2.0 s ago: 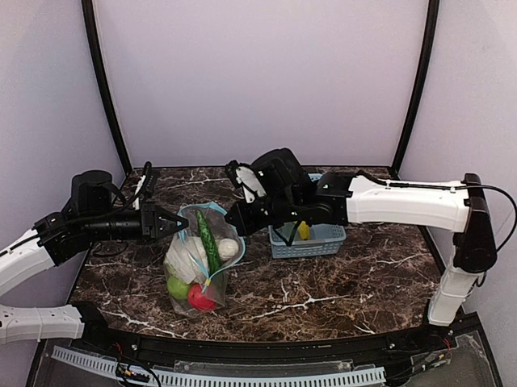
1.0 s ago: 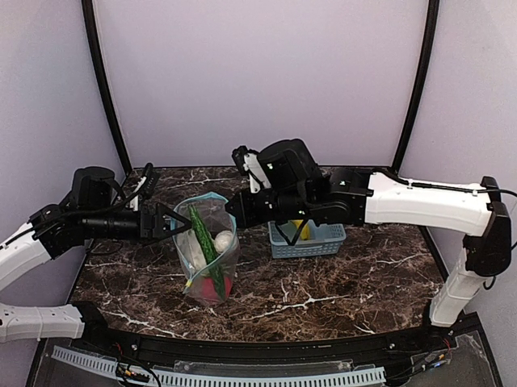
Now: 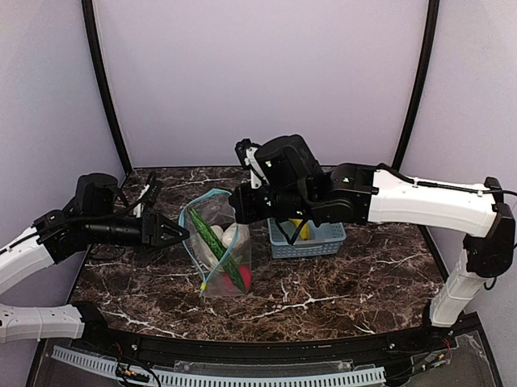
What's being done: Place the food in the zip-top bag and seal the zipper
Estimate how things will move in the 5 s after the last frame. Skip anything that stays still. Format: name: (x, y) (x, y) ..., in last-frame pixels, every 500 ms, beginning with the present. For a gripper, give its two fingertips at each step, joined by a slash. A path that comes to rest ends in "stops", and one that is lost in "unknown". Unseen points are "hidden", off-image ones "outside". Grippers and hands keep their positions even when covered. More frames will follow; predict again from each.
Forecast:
yellow-orange peach: hidden hidden (282, 197) (282, 197) (282, 197) (282, 197) (282, 197) (284, 190) (291, 164) (241, 195) (219, 217)
white garlic bulb: (235, 236) (236, 236) (235, 242) (234, 246) (233, 247) (233, 248) (233, 248) (233, 248) (236, 248) stops
right gripper: (229, 198)/(229, 202) (227, 199)/(228, 203) (247, 181)/(251, 193) (280, 179)/(282, 194) (280, 182)/(283, 197) (277, 186)/(280, 199) (276, 188)/(282, 200) (278, 182)/(283, 193) (287, 160)/(289, 168) (238, 199)/(237, 206) (211, 222)/(220, 217)

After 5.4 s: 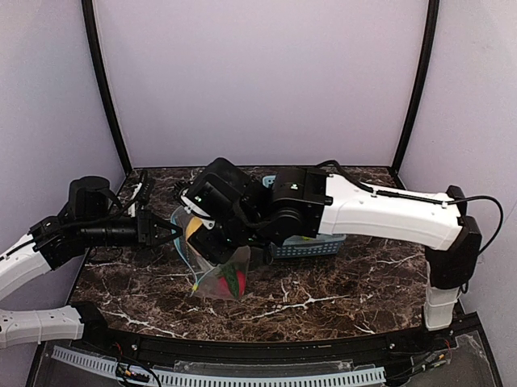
clear zip-top bag with blue zipper: (212, 248) (215, 238) (215, 240) (213, 243) (212, 246) (215, 248) (221, 247) (231, 240) (246, 237) stops
yellow-orange peach: (203, 234) (218, 226) (215, 238) (214, 244) (213, 249) (216, 252) (222, 251) (229, 245) (235, 255) (227, 254) (226, 254)
green cucumber: (216, 255) (212, 228) (218, 238) (219, 242) (221, 247) (223, 249) (228, 248) (235, 239) (251, 237) (244, 236) (243, 235)
red apple: (232, 283) (237, 270) (234, 275) (228, 279) (222, 283) (224, 285) (224, 285) (230, 276) (255, 273) (252, 270) (251, 270)
white cabbage: (206, 254) (200, 244) (199, 247) (201, 246) (203, 244) (206, 244) (212, 242) (226, 230) (235, 231) stops
white garlic bulb: (238, 252) hidden hidden hidden (234, 248) (237, 252) (243, 254) (252, 252) (269, 246) (264, 244) (264, 244)
yellow banana: (292, 219) (292, 219) (292, 219) hidden hidden (292, 219) (292, 219) (292, 219) (305, 218) stops
left gripper: (183, 230)/(183, 233) (182, 230)/(182, 233) (181, 230)/(181, 233) (183, 225)/(183, 229) (186, 221)/(186, 224) (190, 222)/(190, 225) (197, 220)/(197, 223) (217, 203)/(217, 206) (220, 211)/(220, 215) (209, 282)/(208, 286) (210, 279)/(209, 283)
right gripper: (191, 239)/(207, 225) (204, 234)/(221, 223) (199, 239)/(221, 230) (214, 248)/(226, 248) (230, 258)/(232, 266) (226, 217)/(228, 223) (233, 199)/(235, 204) (243, 188)/(245, 192) (252, 181)/(254, 186) (241, 181)/(243, 185) (241, 181)/(242, 185)

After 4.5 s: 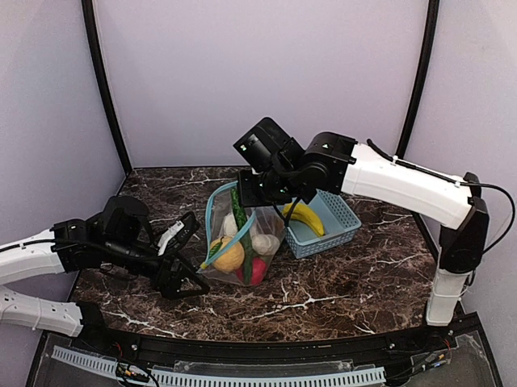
clear zip-top bag with blue zipper: (242, 236) (242, 236) (242, 230) (242, 246) (241, 254) (241, 254) (249, 231) (249, 255) (235, 257) (234, 258) (217, 255)
yellow-orange peach: (226, 254) (226, 254) (226, 244) (227, 249) (226, 252) (225, 254) (229, 234) (229, 250) (218, 251) (217, 251) (201, 247)
green cucumber: (243, 235) (243, 235) (246, 230) (247, 247) (246, 256) (246, 257) (258, 233) (255, 257) (245, 256) (244, 258) (227, 257)
red apple: (251, 270) (251, 270) (243, 268) (227, 283) (220, 291) (220, 291) (227, 266) (225, 285) (212, 289) (212, 289) (190, 286)
white cabbage: (232, 229) (232, 229) (233, 223) (239, 239) (241, 246) (241, 247) (251, 223) (254, 243) (238, 247) (238, 247) (222, 245)
white garlic bulb: (264, 244) (264, 244) (262, 244) (257, 268) (255, 279) (254, 280) (265, 257) (260, 282) (252, 278) (251, 279) (233, 279)
green apple: hidden hidden hidden (238, 288) (238, 288) (238, 289) (247, 268) (244, 288) (232, 290) (231, 291) (210, 290)
left gripper: (208, 287)/(208, 291) (210, 278)/(209, 282) (210, 246)/(209, 250) (217, 237)/(216, 241) (217, 235)/(216, 238) (214, 236)/(213, 239) (213, 218)/(212, 222) (219, 235)/(219, 239) (215, 228)/(214, 231) (213, 228)/(212, 231) (201, 221)/(200, 224)
right gripper: (241, 181)/(242, 185) (241, 181)/(242, 185) (249, 175)/(251, 180) (274, 186)/(281, 198) (279, 199)/(285, 211) (269, 204)/(273, 211) (293, 180)/(294, 184) (289, 211)/(293, 219) (288, 198)/(293, 207) (276, 215)/(278, 219) (280, 197)/(282, 201)

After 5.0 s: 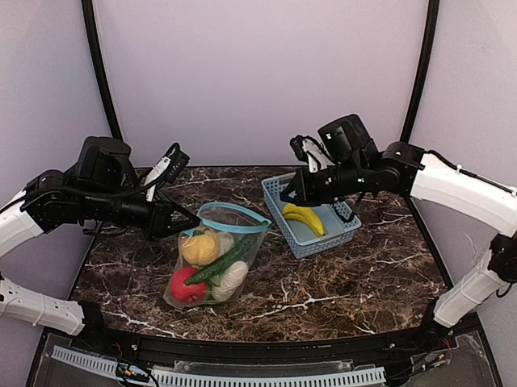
clear zip-top bag with blue zipper: (215, 255) (215, 257) (212, 263) (212, 263) (211, 260) (211, 260) (212, 260) (229, 260) stops
yellow-orange peach: (200, 247) (199, 254) (196, 262) (195, 262) (192, 258) (191, 258) (192, 259) (209, 256) (217, 260) (215, 254) (215, 254)
green cucumber: (225, 256) (226, 260) (224, 265) (223, 266) (223, 262) (223, 262) (224, 262) (239, 258) (247, 268) (246, 260) (246, 260)
red apple: (187, 285) (187, 289) (186, 296) (186, 296) (185, 293) (184, 293) (186, 293) (211, 293) (212, 291) stops
white cabbage: (221, 245) (220, 250) (217, 258) (216, 258) (216, 256) (216, 256) (217, 257) (234, 252) (239, 260) (238, 254) (238, 254)
white garlic bulb: (231, 279) (230, 283) (228, 289) (228, 289) (227, 286) (228, 286) (229, 286) (254, 277) (255, 287) (254, 283) (254, 283)
green apple: (208, 289) (207, 293) (205, 298) (205, 297) (205, 296) (204, 296) (206, 296) (231, 298) stops
left gripper: (200, 220)/(199, 223) (201, 230)/(201, 233) (199, 238)/(198, 242) (197, 237)/(196, 241) (192, 233)/(192, 237) (190, 234)/(189, 238) (191, 235)/(190, 238) (202, 228)/(201, 232) (213, 243)/(212, 246) (200, 243)/(198, 251) (202, 239)/(201, 244)
right gripper: (280, 195)/(283, 199) (269, 218)/(272, 224) (256, 221)/(258, 225) (253, 221)/(255, 225) (247, 213)/(251, 218) (229, 235)/(232, 240) (227, 238)/(230, 243) (237, 225)/(239, 229) (250, 244)/(252, 248) (247, 235)/(250, 239) (247, 235)/(249, 239)

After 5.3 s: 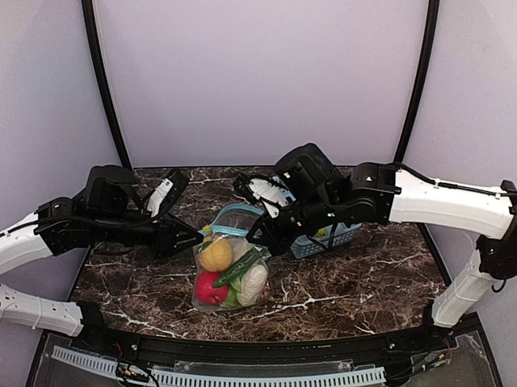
clear zip-top bag with blue zipper: (233, 260) (232, 260) (231, 261) (228, 266) (230, 271) (231, 274) (232, 276) (231, 275) (230, 273) (231, 272) (233, 270)
yellow-orange peach: (215, 254) (215, 254) (213, 257) (209, 263) (211, 267) (212, 270) (213, 272) (212, 272) (210, 273) (211, 268) (211, 263)
red apple: (211, 288) (211, 288) (210, 290) (208, 297) (208, 300) (210, 302) (212, 305) (210, 304) (208, 303) (206, 297) (207, 292)
white cabbage: (238, 254) (238, 254) (236, 255) (230, 255) (230, 258) (230, 260) (230, 260) (229, 261) (228, 261) (233, 260) (238, 259)
left gripper: (204, 236)/(203, 239) (200, 233)/(199, 237) (197, 233)/(196, 237) (196, 238)/(196, 242) (199, 242)/(199, 246) (201, 245)/(200, 249) (202, 246)/(201, 249) (200, 245)/(199, 248) (197, 244)/(196, 247) (195, 239)/(194, 243) (192, 236)/(191, 239)
right gripper: (246, 235)/(249, 239) (236, 231)/(239, 236) (226, 223)/(230, 228) (214, 218)/(218, 224) (204, 230)/(208, 236) (202, 236)/(205, 241) (203, 239)/(205, 243) (201, 238)/(204, 242) (200, 237)/(203, 241) (210, 233)/(213, 237) (222, 230)/(225, 235)

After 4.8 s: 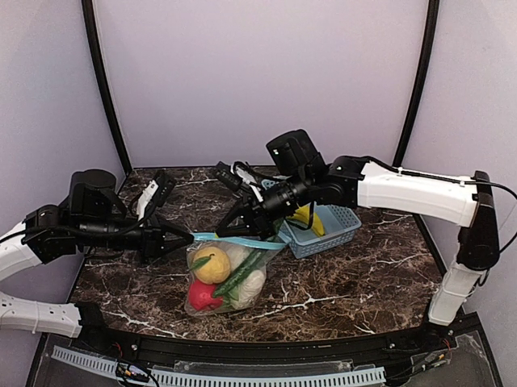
clear zip-top bag with blue zipper: (231, 271) (236, 269) (240, 266) (244, 268) (243, 269) (242, 269) (239, 269) (237, 269) (237, 269) (237, 268) (240, 267)
red apple: (205, 294) (209, 290) (213, 286) (216, 286) (215, 286) (214, 287) (214, 290) (213, 291) (213, 291) (212, 291) (215, 289)
white cabbage: (236, 260) (241, 258) (245, 257) (249, 258) (248, 258) (246, 259) (243, 258) (242, 257) (242, 257) (243, 258) (252, 257)
green apple: (225, 298) (229, 296) (233, 294) (235, 296) (234, 296) (233, 296) (234, 297) (233, 297) (233, 297) (233, 297) (236, 294)
left gripper: (194, 237)/(193, 240) (190, 234)/(189, 238) (185, 232)/(185, 235) (207, 233)/(206, 237) (226, 236)/(225, 240) (240, 238)/(238, 242) (236, 238)/(234, 241) (233, 237)/(232, 240) stops
right gripper: (216, 231)/(219, 235) (230, 229)/(233, 233) (244, 228)/(247, 232) (249, 231)/(252, 235) (248, 231)/(251, 235) (247, 231)/(250, 235) (257, 223)/(261, 228) (283, 208)/(286, 214) (275, 220)/(279, 225) (267, 217)/(269, 221) (258, 205)/(261, 209)

